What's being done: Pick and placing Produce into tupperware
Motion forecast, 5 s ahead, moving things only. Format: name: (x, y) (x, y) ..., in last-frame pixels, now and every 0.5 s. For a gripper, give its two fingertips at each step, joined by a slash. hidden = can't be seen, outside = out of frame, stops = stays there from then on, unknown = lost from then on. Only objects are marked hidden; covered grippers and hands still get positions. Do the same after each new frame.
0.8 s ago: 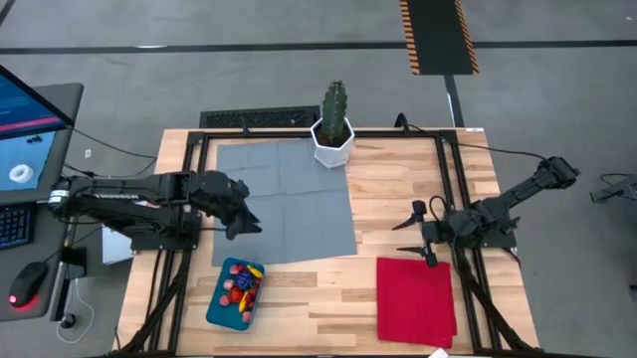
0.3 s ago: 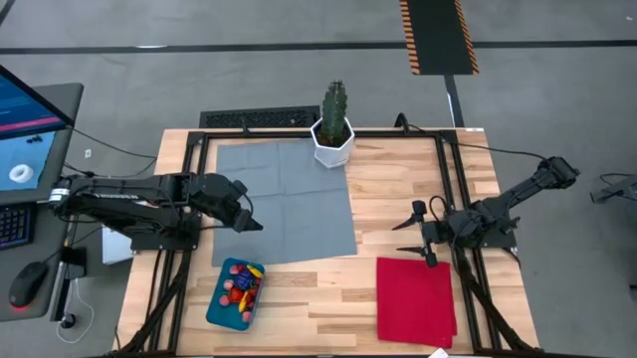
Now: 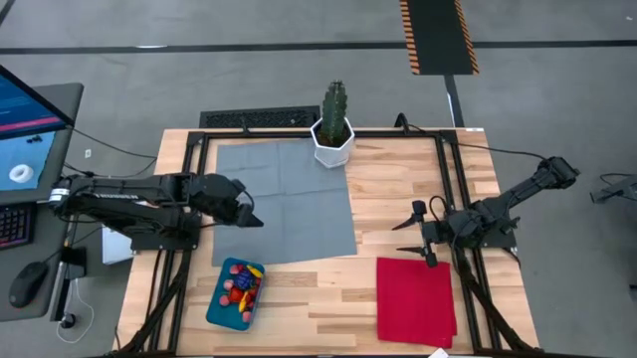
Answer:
robot's left gripper: (256, 223)/(263, 224) (252, 225)/(262, 218) (253, 226)/(262, 217) (258, 212)/(266, 204) (271, 199)/(273, 204) (234, 189)/(225, 206) (213, 191)/(206, 206) (233, 204)/(227, 218) (246, 209)/(240, 220) (250, 212)/(245, 222) (250, 212)/(246, 221)

